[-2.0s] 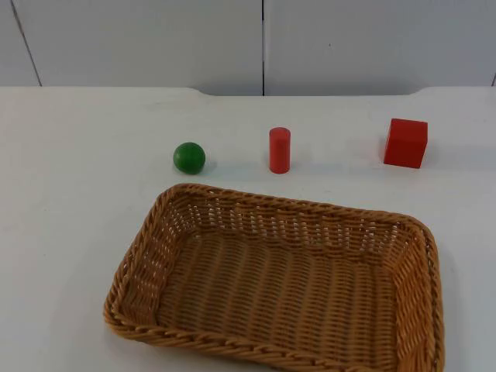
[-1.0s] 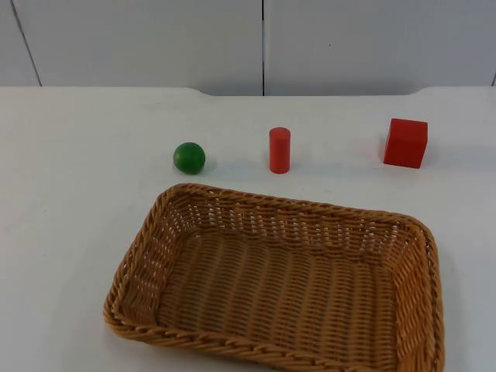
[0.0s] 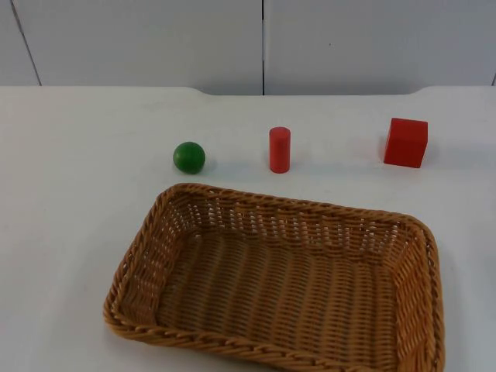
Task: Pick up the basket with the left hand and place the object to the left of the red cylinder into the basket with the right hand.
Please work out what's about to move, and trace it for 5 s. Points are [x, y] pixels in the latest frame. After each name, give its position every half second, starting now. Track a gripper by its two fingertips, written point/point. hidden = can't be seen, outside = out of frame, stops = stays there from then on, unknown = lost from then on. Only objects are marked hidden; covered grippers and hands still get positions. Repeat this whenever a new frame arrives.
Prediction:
brown wicker basket: [280, 284] [280, 284] [280, 284] [280, 284] [271, 276] [169, 268] [126, 273] [113, 276] [108, 276] stops
left gripper: outside [0, 226]/[64, 229] [81, 228]/[166, 233] [126, 263]/[183, 274] [135, 248]/[161, 258] [27, 269]/[44, 275] [0, 283]/[3, 289] outside outside outside outside
right gripper: outside outside outside outside outside outside [470, 32]/[494, 4] [271, 57]/[319, 32] [186, 133]/[231, 102] [179, 158]/[217, 129] [181, 167]/[213, 144]

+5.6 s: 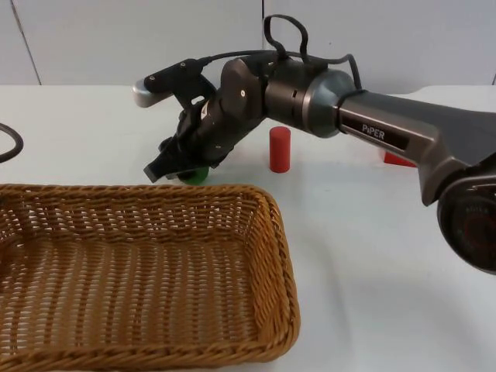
brown wicker basket: [109, 276] [110, 276] [110, 276] [111, 274] [113, 271] [122, 264] [124, 263] [172, 269] [231, 277] [290, 284] [302, 286]
green ball: [192, 169] [204, 73] [217, 0] hidden hidden [225, 272] [224, 273] [267, 290] [323, 311] [378, 332] [389, 336]
left gripper: outside outside outside outside outside [0, 279]/[4, 283] [0, 279]/[4, 283] [32, 283]/[57, 281] [71, 288]/[124, 278] [111, 293]/[190, 275] outside
right gripper: [184, 177]/[208, 161] [185, 81]/[219, 68] [188, 9]/[233, 0] outside [225, 186]/[236, 155] [219, 272]/[228, 238] [237, 190]/[174, 172] outside outside outside outside

